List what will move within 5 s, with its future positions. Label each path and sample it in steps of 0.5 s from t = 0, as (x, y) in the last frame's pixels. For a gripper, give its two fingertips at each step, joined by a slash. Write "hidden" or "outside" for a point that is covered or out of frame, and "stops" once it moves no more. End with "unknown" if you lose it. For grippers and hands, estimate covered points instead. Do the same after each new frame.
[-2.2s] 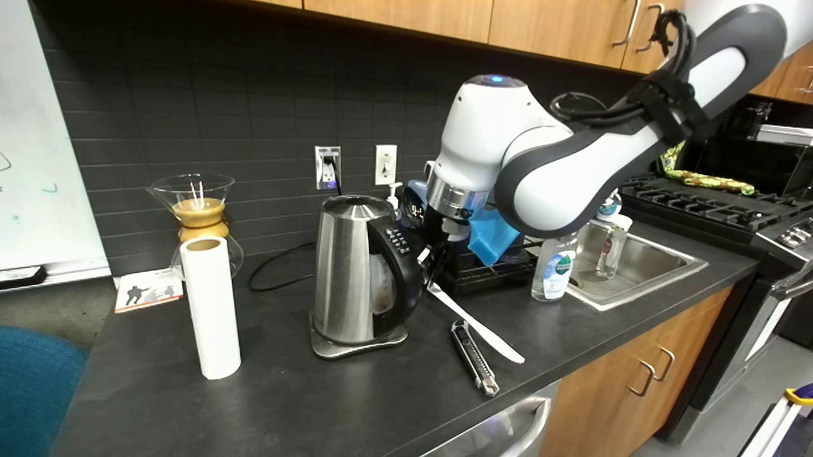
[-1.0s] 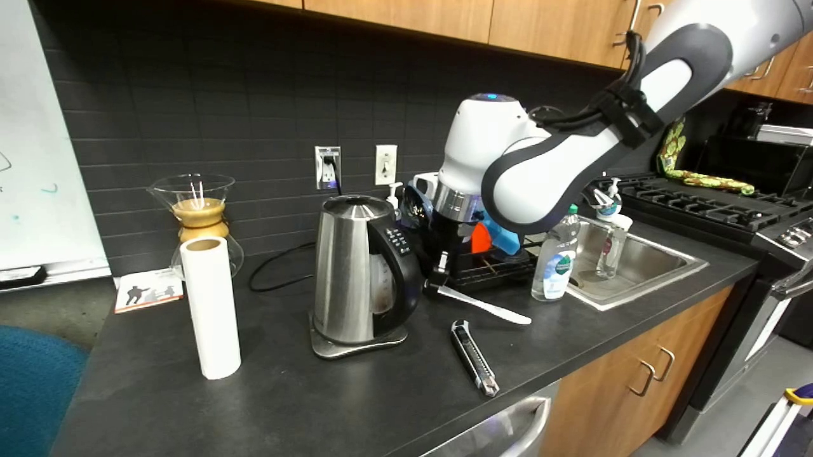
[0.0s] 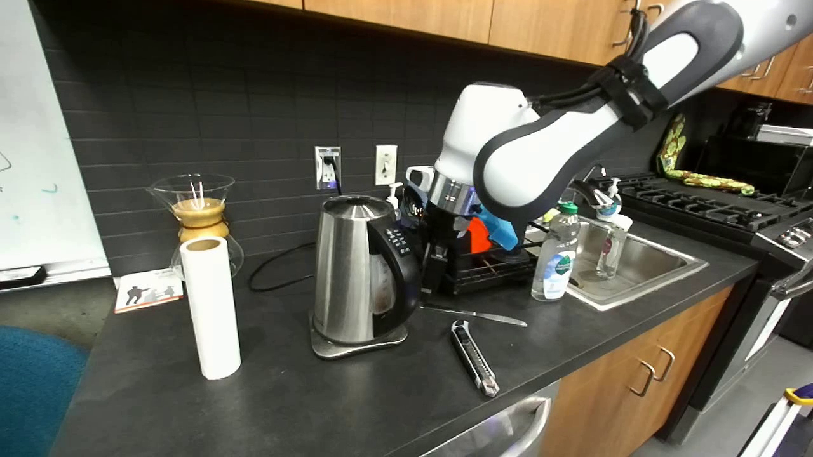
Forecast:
gripper: (424, 271)/(421, 300) (431, 268)/(428, 299) (456, 263)/(450, 295) (483, 266)/(463, 298) (519, 279)/(489, 310) (517, 309)/(478, 333) (502, 330)/(462, 351) (493, 347)/(451, 367) (493, 354)/(452, 372) (486, 361)/(460, 373) (481, 365)/(464, 372)

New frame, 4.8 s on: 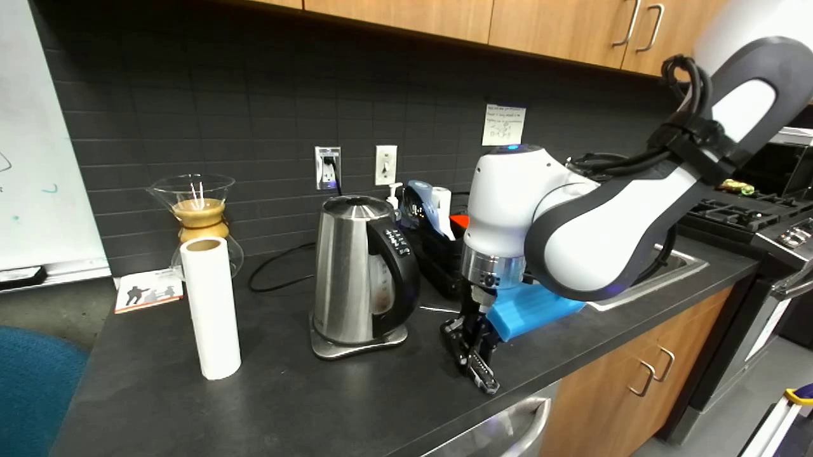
black and silver utility knife: (470, 357) (468, 361) (459, 375) (444, 393) (416, 408) (383, 425) (348, 421) (313, 428) (294, 419) (287, 406) (283, 405)
gripper: (482, 364)/(464, 371) (479, 370)/(462, 378) (471, 381)/(455, 393) (461, 403)/(447, 419) (434, 412)/(421, 432) (406, 434)/outside (369, 429)/(354, 455) (340, 433)/outside (315, 425)/(290, 450) (308, 405)/(280, 423) (303, 407)/(274, 421)

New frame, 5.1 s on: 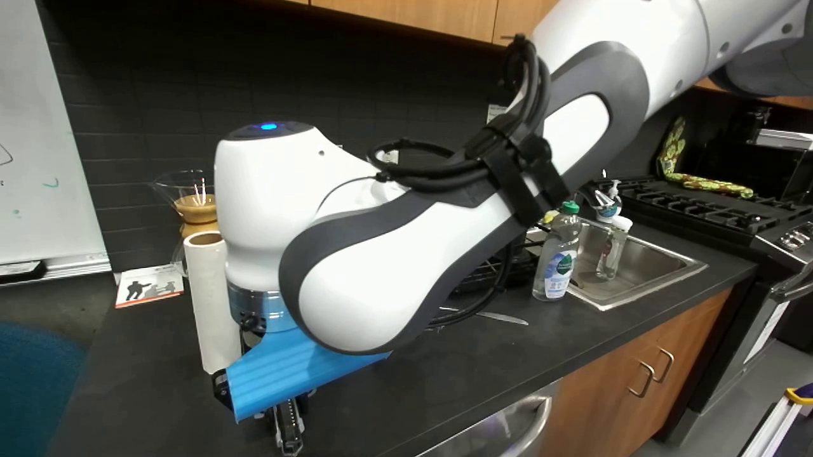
gripper: (301, 408)/(272, 421) (299, 399)/(249, 419) (311, 382)/(239, 412) (324, 371)/(250, 406) (368, 366)/(299, 403) (430, 342)/(383, 379) (468, 314)/(445, 349) (464, 299)/(453, 331) (464, 299)/(458, 328) (458, 305)/(455, 335) (457, 307)/(454, 336)

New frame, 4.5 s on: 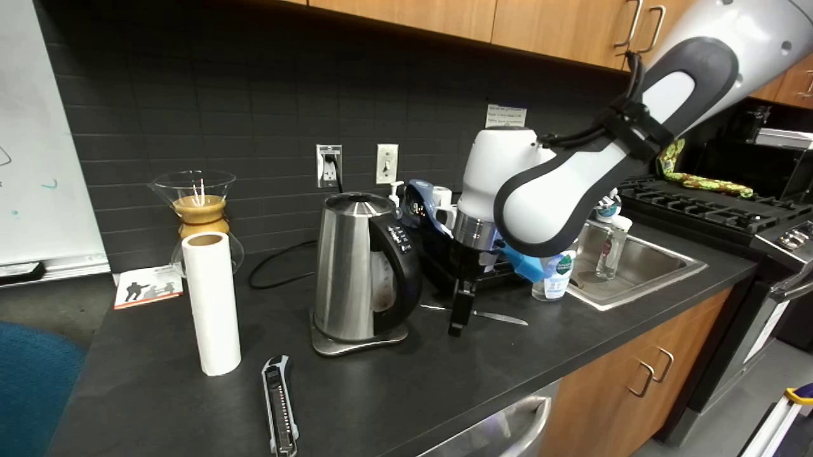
gripper: (457, 306)/(454, 335) (457, 307)/(454, 336) (459, 307)/(456, 335) (461, 307)/(458, 335) (463, 303)/(459, 330) (466, 297)/(457, 322) (488, 288)/(465, 312) (492, 311)/(454, 332) (478, 315)/(434, 328) (483, 299)/(440, 308) (483, 304)/(439, 310)

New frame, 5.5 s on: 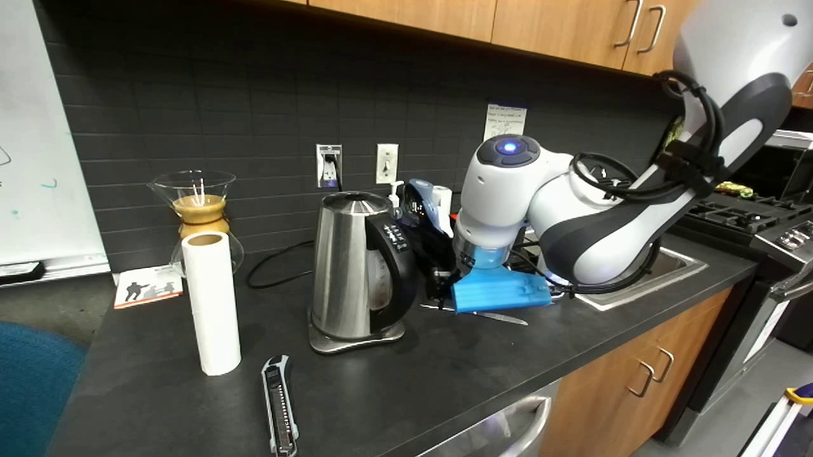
gripper: (484, 303)/(441, 306) (485, 306)/(442, 307) (478, 305)/(436, 305) (474, 303)/(433, 303) (473, 307)/(432, 306) (465, 304)/(424, 301) (464, 301)/(424, 299) (465, 306)/(425, 303) (466, 306)/(426, 304) (478, 314)/(437, 313) (484, 323)/(441, 326)

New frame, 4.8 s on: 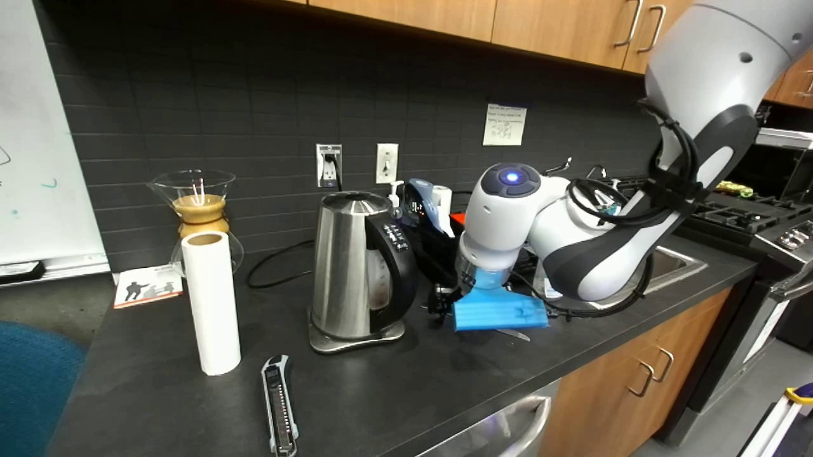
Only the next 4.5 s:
silver table knife: (478, 322) (478, 322) (478, 322) (477, 322) (475, 322) (474, 321) (476, 322) (485, 327) (495, 334) (495, 344)
gripper: (484, 319)/(442, 321) (480, 327)/(437, 331) (472, 309)/(435, 312) (456, 304)/(444, 305) (445, 307)/(445, 307) (439, 307)/(439, 307) (440, 307)/(440, 307) (449, 312)/(449, 313) (459, 322)/(458, 322) (459, 336)/(458, 336)

